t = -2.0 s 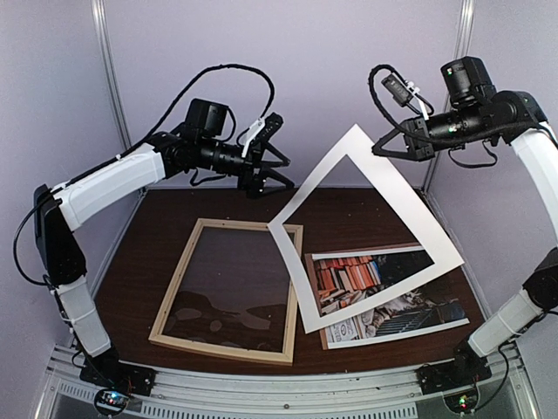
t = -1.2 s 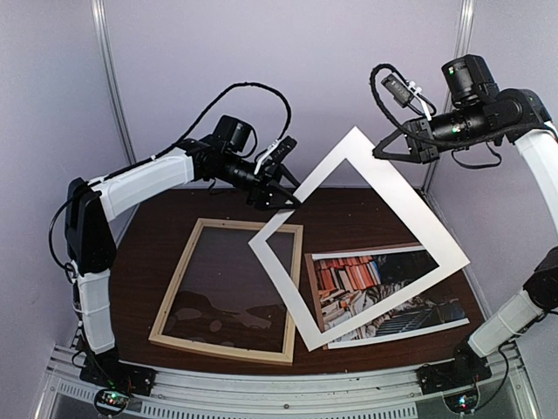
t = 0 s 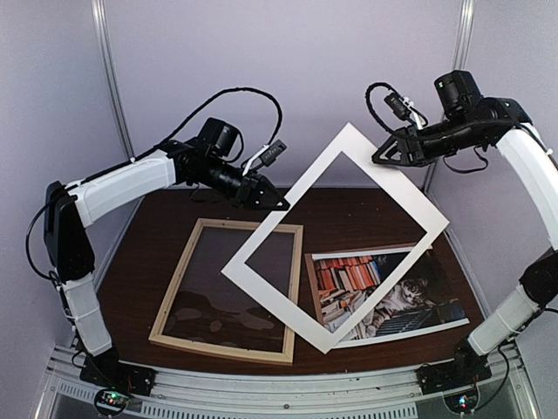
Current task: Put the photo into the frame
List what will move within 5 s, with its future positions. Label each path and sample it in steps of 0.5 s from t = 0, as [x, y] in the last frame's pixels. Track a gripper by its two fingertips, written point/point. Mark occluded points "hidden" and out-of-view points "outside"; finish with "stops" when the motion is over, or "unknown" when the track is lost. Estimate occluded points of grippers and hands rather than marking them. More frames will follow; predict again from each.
white mat border: [336, 241] [278, 267] [244, 282] [234, 283] [234, 277] [234, 277] [232, 279] [231, 281] stops
robot's left gripper: [288, 207]/[288, 207] [240, 226]/[240, 225] [201, 250]/[201, 250] [188, 254]/[188, 254] [190, 248]/[190, 248] [192, 252]/[192, 252] [191, 253]/[191, 253] [191, 254]/[191, 254] [189, 257]/[190, 257] [190, 256]/[191, 256] [185, 259]/[195, 257]
robot's right gripper: [374, 159]/[385, 160] [383, 171]/[401, 171] [376, 190]/[394, 190] [371, 196]/[389, 196] [366, 199]/[389, 200] [365, 208]/[391, 208] [363, 213]/[390, 213] [363, 215]/[389, 214] stops

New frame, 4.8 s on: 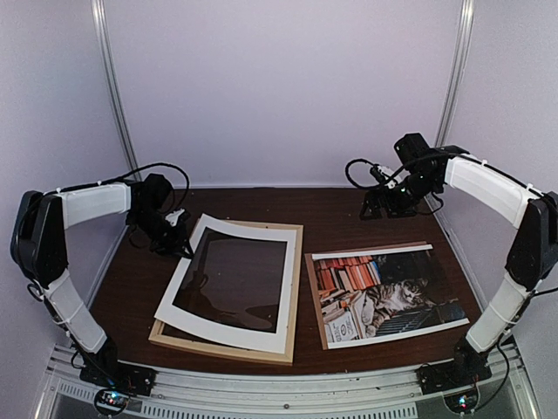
wooden picture frame: [234, 289] [234, 289] [234, 289] [234, 289] [234, 289] [234, 289] [234, 289] [234, 289] [232, 289] [226, 288] [221, 288]
cat photo: [386, 294] [386, 294] [386, 294] [386, 294] [386, 294] [386, 294] [386, 294] [386, 294] [382, 294] [375, 290] [365, 289]
brown backing board: [383, 293] [383, 293] [383, 293] [383, 293] [383, 293] [383, 293] [383, 293] [383, 293] [379, 293] [371, 291] [361, 290]
robot's left gripper: [188, 258]/[193, 257] [183, 260]/[195, 257] [176, 257]/[193, 257] [194, 221]/[218, 234] [181, 207]/[214, 218] [246, 227]/[270, 238] [302, 261]/[322, 275] [316, 276]/[333, 289] [319, 283]/[336, 296] [312, 281]/[330, 293] [305, 278]/[321, 286]
robot's right gripper: [362, 218]/[388, 216] [362, 218]/[388, 216] [363, 217]/[390, 216] [377, 221]/[407, 218] [401, 228]/[433, 228] [433, 257]/[461, 269] [442, 279]/[467, 295] [440, 288]/[463, 306] [436, 276]/[452, 290] [427, 263]/[438, 273] [415, 266]/[429, 275]

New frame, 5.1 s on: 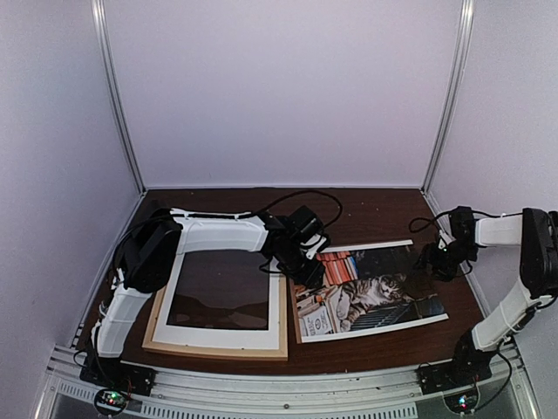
robot's left gripper: [304, 278]/[320, 286] [304, 278]/[319, 286] [304, 278]/[319, 286] [304, 278]/[319, 285] [304, 278]/[319, 285] [295, 277]/[314, 287] [290, 281]/[308, 290] [291, 286]/[306, 294] [291, 287]/[306, 296] [295, 287]/[309, 296] [302, 296]/[315, 303]
robot's right gripper: [414, 267]/[430, 276] [414, 266]/[427, 274] [411, 262]/[422, 269] [418, 278]/[436, 287] [420, 287]/[436, 296] [417, 291]/[434, 300] [416, 290]/[434, 300] [419, 294]/[440, 306] [416, 307]/[442, 318] [412, 299]/[437, 310] [405, 272]/[428, 282]

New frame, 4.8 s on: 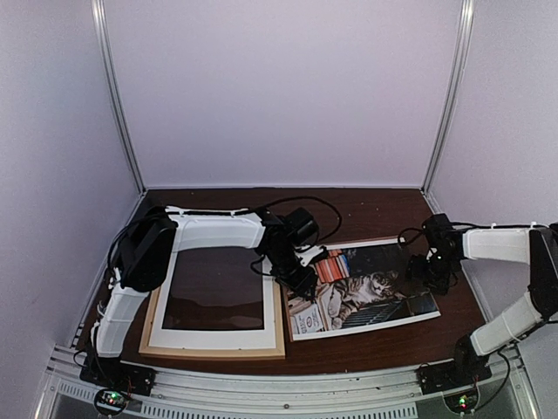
cat photo: [356, 287] [356, 287] [356, 287] [356, 287] [356, 287] [352, 285] [367, 295] [373, 297] [378, 299] stops
brown backing board: [355, 286] [355, 286] [355, 286] [355, 286] [355, 286] [351, 284] [365, 295] [370, 297] [375, 299] stops
robot's left gripper: [300, 292]/[313, 300] [310, 310]/[321, 318] [301, 259]/[320, 270] [290, 238]/[311, 248] [294, 242]/[311, 249] [290, 251]/[303, 257] [296, 274]/[307, 280] [300, 312]/[310, 319] [309, 281]/[323, 293] [318, 285]/[329, 295] [320, 293]/[330, 301]
robot's right gripper: [407, 279]/[430, 289] [404, 260]/[427, 270] [408, 271]/[432, 281] [399, 300]/[424, 311] [395, 310]/[421, 320] [397, 301]/[424, 309] [392, 263]/[417, 269] [380, 246]/[403, 251] [434, 255]/[458, 266] [438, 260]/[455, 274] [437, 254]/[448, 265]

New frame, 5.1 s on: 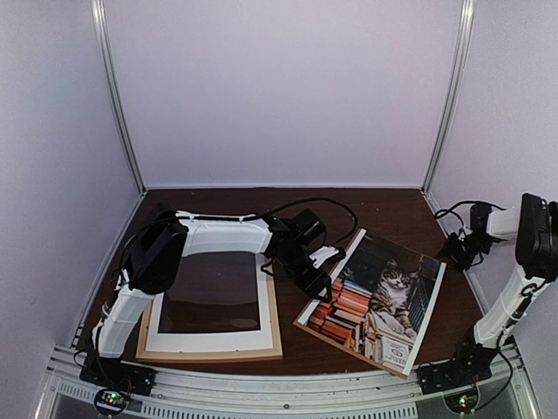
cat photo: [378, 299] [377, 299] [376, 297] [376, 293] [374, 287] [368, 281] [362, 274] [357, 275] [353, 271] [351, 274] [348, 277]
robot's left gripper: [320, 293]/[330, 301] [320, 293]/[330, 301] [320, 294]/[330, 302] [317, 292]/[329, 301] [320, 261]/[340, 275] [353, 248]/[377, 261] [353, 237]/[381, 250] [354, 237]/[382, 250] [358, 226]/[385, 237] [313, 203]/[331, 219] [319, 195]/[323, 227]
robot's right gripper: [436, 256]/[445, 265] [439, 262]/[444, 266] [442, 262]/[442, 262] [442, 249]/[442, 249] [428, 217]/[428, 217] [410, 200]/[410, 200] [387, 185]/[387, 185] [376, 185]/[376, 185] [379, 178]/[379, 178] [379, 186]/[379, 186] [372, 192]/[372, 192]

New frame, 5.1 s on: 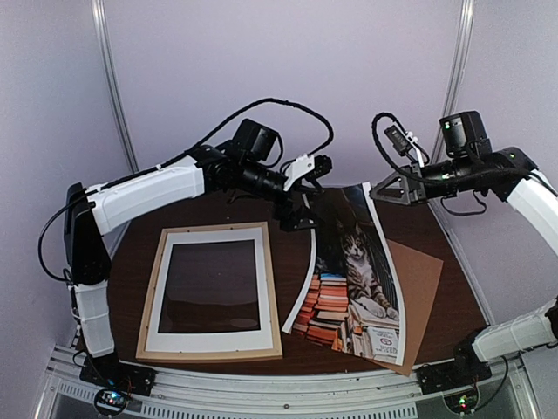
cat photo: [348, 278] [348, 288] [348, 294] [349, 295] [353, 293] [357, 263] [352, 241] [348, 224] [354, 212] [365, 203] [352, 230]
robot's left gripper: [322, 193]/[324, 226] [334, 196]/[329, 228] [339, 192]/[331, 226] [348, 201]/[341, 224] [343, 218]/[343, 218] [320, 191]/[320, 192] [305, 172]/[305, 172] [290, 160]/[290, 160] [276, 152]/[287, 164] [252, 193]/[276, 191] [248, 229]/[269, 213]
robot's right gripper: [371, 196]/[371, 196] [366, 205]/[366, 205] [366, 211]/[366, 211] [363, 211]/[363, 211] [360, 215]/[360, 215] [371, 205]/[385, 203] [385, 224]/[401, 218] [400, 229]/[401, 228] [405, 201]/[405, 201] [387, 201]/[388, 201] [324, 235]/[324, 235]

